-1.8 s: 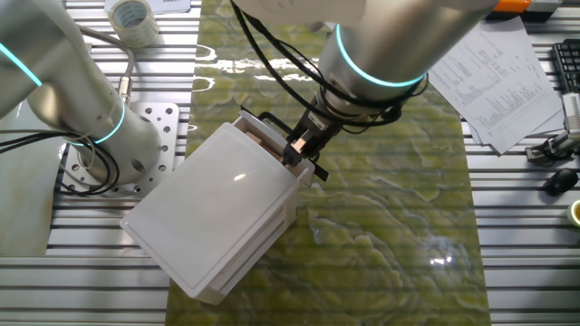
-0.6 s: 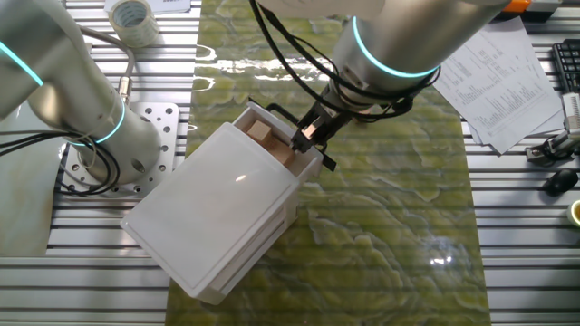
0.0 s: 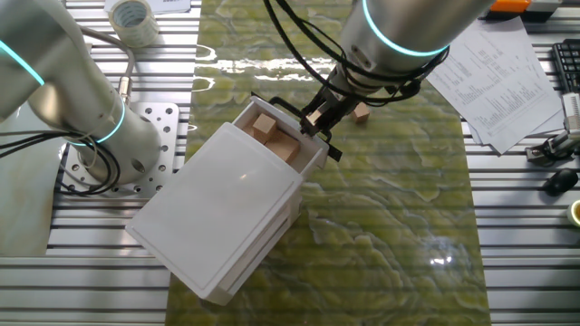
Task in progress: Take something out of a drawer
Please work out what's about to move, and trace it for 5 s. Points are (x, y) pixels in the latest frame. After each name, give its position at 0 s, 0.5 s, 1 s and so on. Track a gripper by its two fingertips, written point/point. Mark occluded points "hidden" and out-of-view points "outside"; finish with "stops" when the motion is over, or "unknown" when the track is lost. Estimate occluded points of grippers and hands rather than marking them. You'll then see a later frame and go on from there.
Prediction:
gripper: (312, 129)/(328, 116) (310, 126)/(328, 115) (308, 126)/(329, 120) (305, 124)/(327, 128) (306, 125)/(316, 131) (308, 129)/(308, 129) (303, 124)/(303, 124) (291, 121)/(299, 129) (288, 121)/(296, 129) (290, 122)/(300, 129) (272, 113)/(290, 127)

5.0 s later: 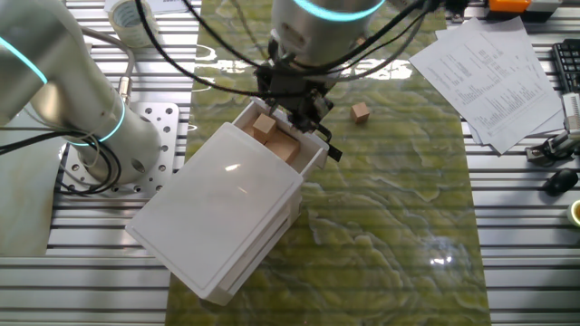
gripper: (274, 112)/(292, 127) (275, 110)/(292, 125) (273, 110)/(291, 124) (271, 109)/(294, 124) (271, 110)/(299, 126) (270, 107)/(298, 124) (268, 119)/(296, 136) (270, 117)/(296, 137) (269, 118)/(295, 137) (272, 107)/(298, 126) (267, 124)/(294, 143)

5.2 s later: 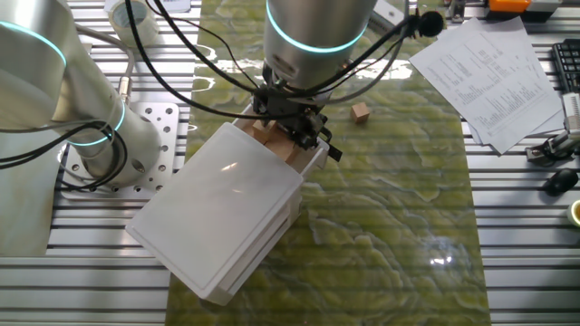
gripper: (269, 124)/(295, 144) (270, 123)/(295, 144) (270, 111)/(296, 132) (268, 115)/(295, 134) (270, 114)/(295, 135) (270, 104)/(296, 124) (269, 103)/(296, 122) (270, 110)/(296, 131) (269, 107)/(294, 129) (273, 71)/(295, 94) (270, 70)/(293, 91)

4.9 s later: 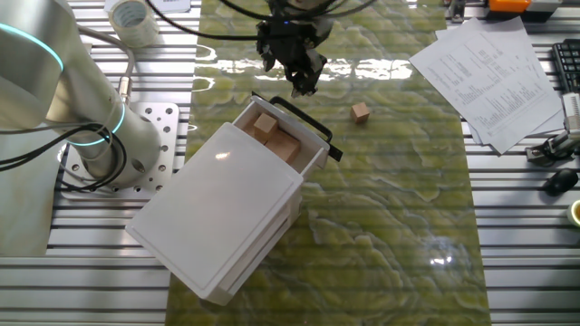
white plastic drawer cabinet: (217, 214) (217, 214) (217, 214) (217, 214) (217, 214) (221, 213) (239, 209) (259, 211) (279, 212) (287, 213) (287, 213)
white drawer with black handle: (245, 174) (245, 174) (245, 174) (245, 174) (245, 174) (247, 173) (261, 168) (279, 168) (296, 168) (304, 168) (304, 168)
small wooden cube: (265, 128) (265, 128) (265, 128) (265, 128) (265, 128) (266, 127) (272, 123) (285, 121) (298, 119) (304, 119) (304, 119)
flat brown block: (271, 146) (271, 146) (271, 146) (271, 146) (271, 146) (272, 145) (279, 140) (292, 137) (305, 133) (310, 132) (310, 132)
gripper: (271, 70)/(294, 92) (271, 63)/(294, 84) (269, 63)/(292, 84) (270, 62)/(293, 84) (270, 62)/(293, 84) (270, 62)/(293, 84) (270, 63)/(294, 84) (274, 67)/(290, 81) (274, 78)/(293, 91) (268, 96)/(297, 112) (270, 98)/(299, 113)

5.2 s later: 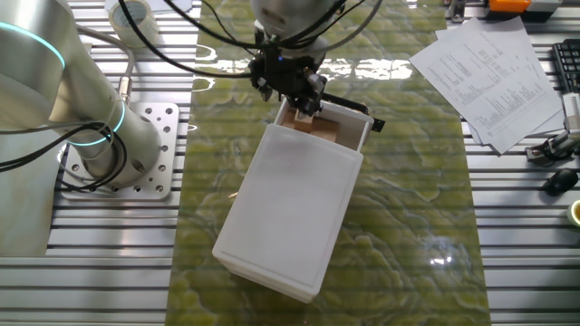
gripper: (269, 99)/(298, 114) (271, 98)/(300, 113) (270, 97)/(297, 114) (269, 104)/(298, 120) (269, 116)/(298, 131) (272, 109)/(296, 122) stops

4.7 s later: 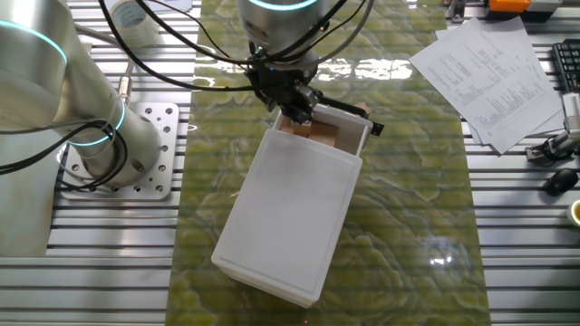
gripper: (275, 109)/(293, 120) (275, 111)/(294, 121) (273, 118)/(293, 128) (274, 120)/(293, 130) (273, 122)/(293, 132) (274, 110)/(293, 121) (275, 111)/(294, 121) (273, 111)/(293, 120) (274, 114)/(294, 122) stops

